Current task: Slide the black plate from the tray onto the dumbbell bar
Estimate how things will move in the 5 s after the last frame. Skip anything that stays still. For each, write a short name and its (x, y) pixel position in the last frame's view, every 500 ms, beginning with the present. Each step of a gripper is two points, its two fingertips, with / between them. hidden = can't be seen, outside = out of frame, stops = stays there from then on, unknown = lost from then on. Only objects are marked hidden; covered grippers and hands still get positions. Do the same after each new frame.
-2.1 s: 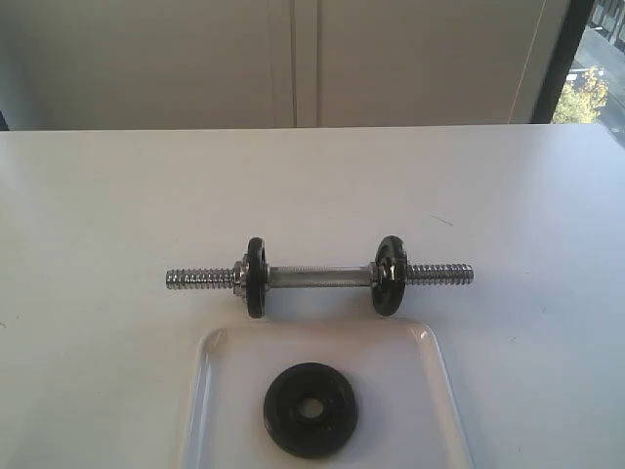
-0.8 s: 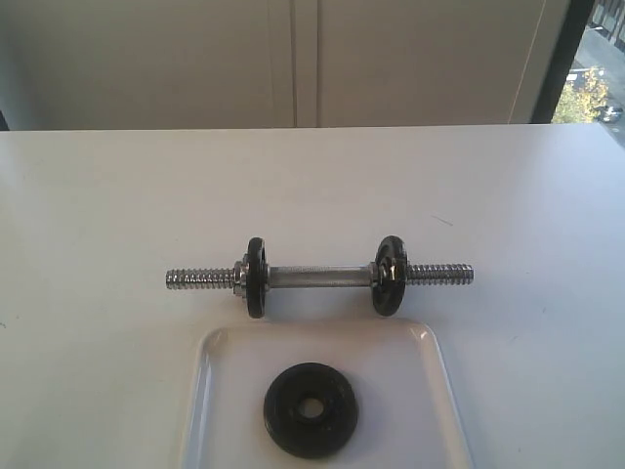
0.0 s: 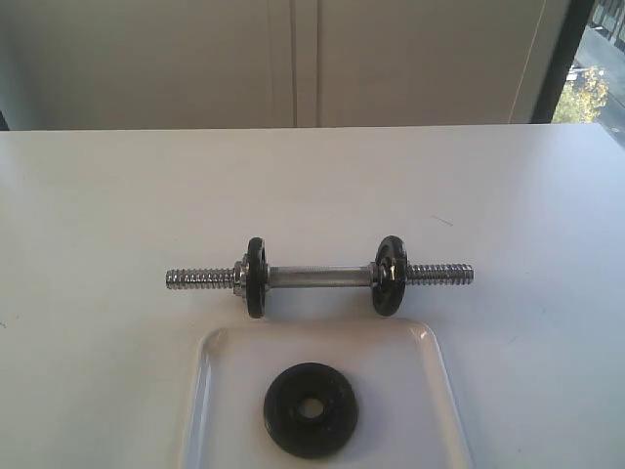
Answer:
chrome dumbbell with black plates: (320, 277) (320, 277) (320, 277) (320, 277) (320, 277) (320, 277) (320, 277) (320, 276) (316, 274) (297, 271) (277, 268)
robot's left gripper: outside outside outside (61, 299)/(65, 301) (276, 246)/(278, 249) (349, 252)/(351, 293) (357, 252)/(362, 304) (359, 254)/(365, 306) (360, 269)/(364, 297) (335, 263)/(343, 289) (310, 254)/(318, 280)

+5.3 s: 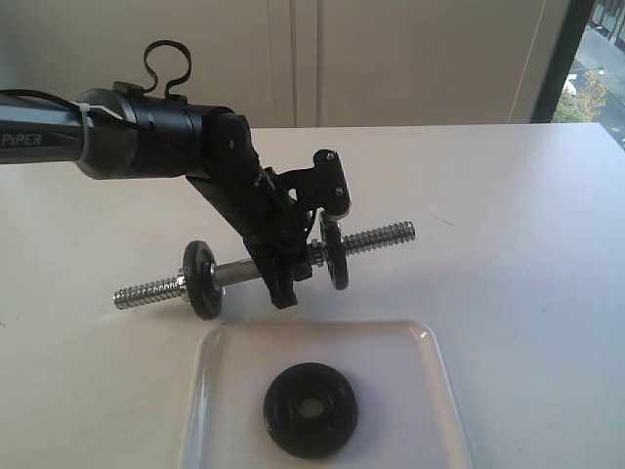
black weight plate: (311, 410) (311, 410) (311, 410) (311, 410) (311, 410) (311, 410) (311, 410) (311, 410) (313, 408) (316, 405) (330, 384)
chrome dumbbell with black plates: (266, 266) (244, 270) (227, 272) stops
robot's left gripper: (303, 251)/(311, 276) (290, 256)/(297, 282) (266, 260)/(273, 284) (266, 258)/(274, 282) (267, 255)/(275, 280) stops
robot's right gripper: outside outside outside (490, 303)/(490, 303) (354, 352)/(354, 352) (287, 424)/(354, 351) (273, 430)/(343, 358) (280, 461)/(349, 384) (283, 466)/(351, 390) (294, 464)/(355, 392) (291, 451)/(355, 381)

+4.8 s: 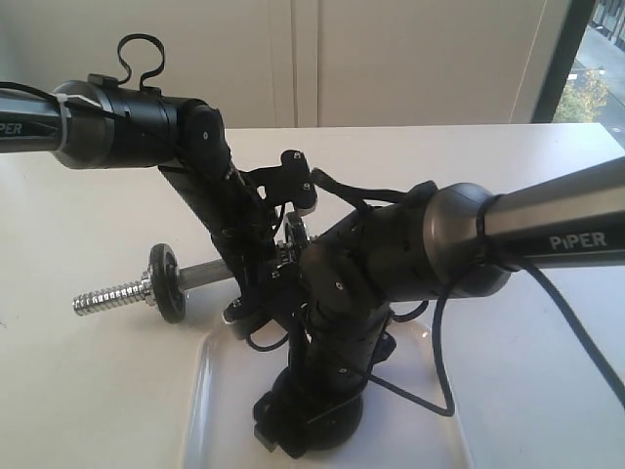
black weight plate: (316, 404) (351, 355) (376, 288) (402, 221) (411, 207) (416, 206) (384, 214) (377, 201) (373, 194) stops
robot's right gripper: (293, 457)/(355, 387) (316, 395)/(383, 337) (332, 311)/(405, 285) (366, 218)/(423, 231) (401, 177)/(425, 223) (398, 183)/(419, 232) (371, 192)/(392, 242) (358, 177)/(379, 228) (350, 171)/(372, 222) stops

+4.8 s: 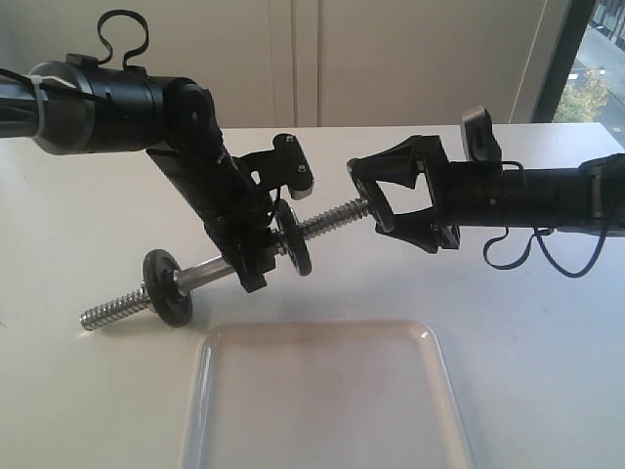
black weight plate: (371, 195) (371, 194) (371, 194) (367, 196) (352, 206) (337, 217) (317, 230) (312, 231) (307, 233) stops
robot's right gripper: (350, 172)/(372, 223) (350, 171)/(372, 223) (350, 171)/(371, 222) (349, 171)/(371, 222) (346, 175)/(368, 225) (318, 194)/(342, 242) (289, 212)/(319, 253) (288, 214)/(318, 254) (280, 214)/(311, 256) (280, 214)/(311, 256) (276, 217)/(310, 263)

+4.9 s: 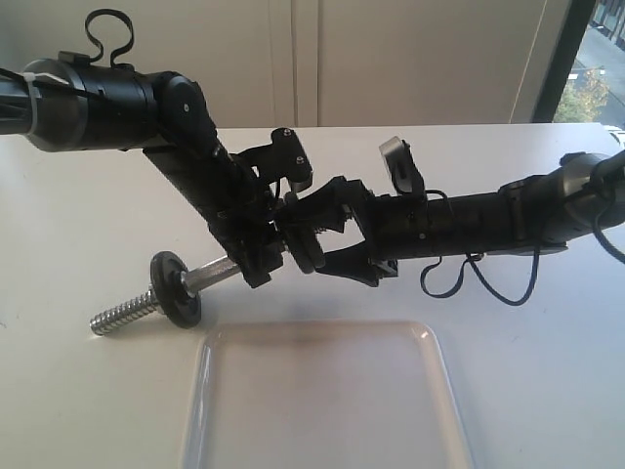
black weight plate: (305, 231) (309, 241) (312, 252) stops
robot's left gripper: (272, 244)/(283, 266) (272, 243)/(283, 265) (274, 261)/(285, 282) (273, 264)/(284, 286) (272, 245)/(290, 280) (246, 238)/(267, 281) (226, 207)/(244, 234) (147, 238)/(150, 240) outside outside outside
robot's right gripper: (276, 217)/(310, 263) (300, 206)/(328, 254) (323, 202)/(349, 250) (326, 197)/(352, 245) (326, 197)/(352, 245) (327, 182)/(350, 231) (343, 141)/(366, 186) (355, 162)/(391, 166) (373, 268)/(415, 237) (367, 263)/(411, 240) (381, 242)/(412, 227)

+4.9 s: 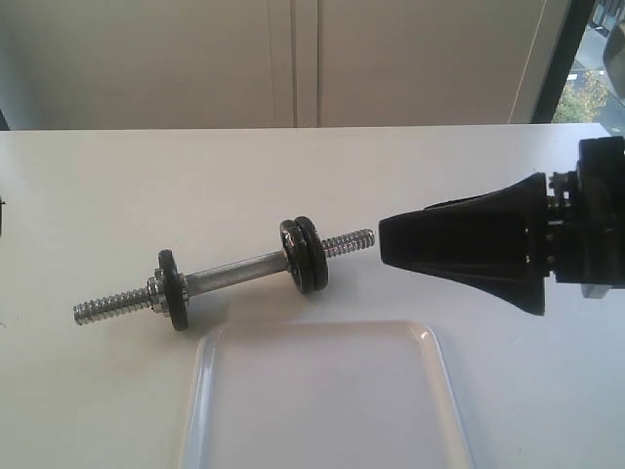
robot's right gripper: (373, 246)/(417, 226) (405, 237)/(405, 237) (410, 230)/(410, 230) (410, 230)/(410, 230) (410, 230)/(410, 230) (410, 230)/(410, 230) (410, 230)/(410, 230) (410, 230)/(410, 230) (410, 230)/(410, 230) (396, 236)/(396, 236) outside

